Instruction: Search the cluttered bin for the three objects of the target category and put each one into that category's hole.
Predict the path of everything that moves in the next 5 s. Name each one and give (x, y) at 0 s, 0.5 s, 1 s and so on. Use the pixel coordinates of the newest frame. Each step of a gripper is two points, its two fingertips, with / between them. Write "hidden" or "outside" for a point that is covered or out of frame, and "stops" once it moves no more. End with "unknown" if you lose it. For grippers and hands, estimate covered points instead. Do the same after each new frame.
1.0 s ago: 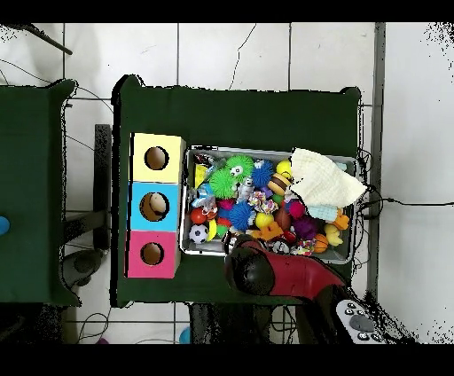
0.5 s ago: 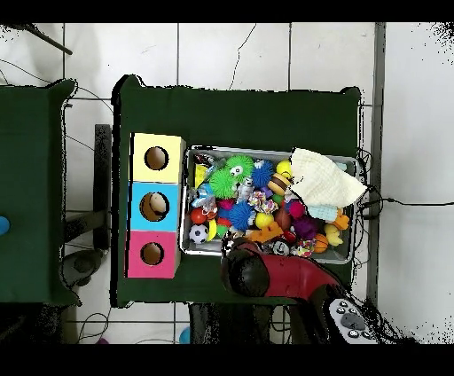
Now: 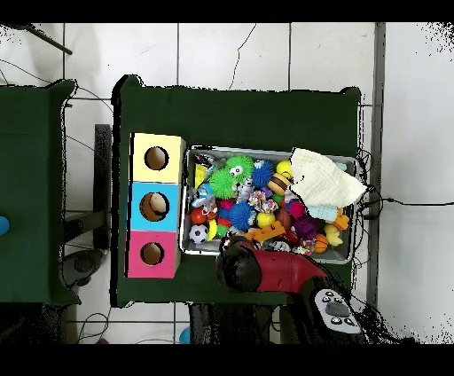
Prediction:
orange toy brick: (267, 233) (277, 229) hidden hidden hidden hidden hidden hidden (270, 251) stops
gripper: (235, 239)/(248, 240) (242, 227)/(256, 228) (248, 226)/(261, 228) (249, 225)/(261, 227) (248, 225)/(261, 226) (253, 226)/(253, 226) (252, 227)/(252, 227) (252, 225)/(252, 225) (250, 219)/(250, 219) stops

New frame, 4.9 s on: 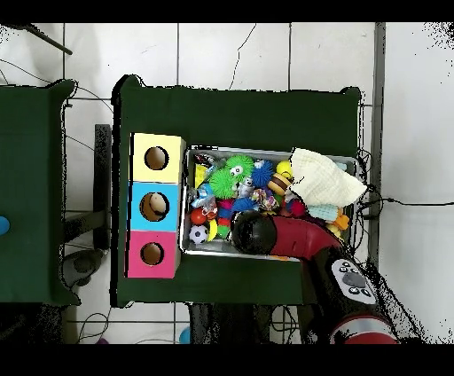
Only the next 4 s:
blue spiky ball: (245, 209) (243, 207) (241, 203) (237, 199) (235, 200) stops
blue and silver snack packet: (204, 195) (204, 195) (204, 195) (203, 194) (202, 193) (202, 192) (201, 186) stops
gripper: (249, 218)/(249, 218) (248, 215)/(248, 215) (242, 209)/(242, 209) (227, 200)/(227, 200) (223, 199)/(223, 199) (223, 200)/(226, 201) (212, 198)/(224, 201) (209, 200)/(222, 203) (204, 199)/(217, 203)

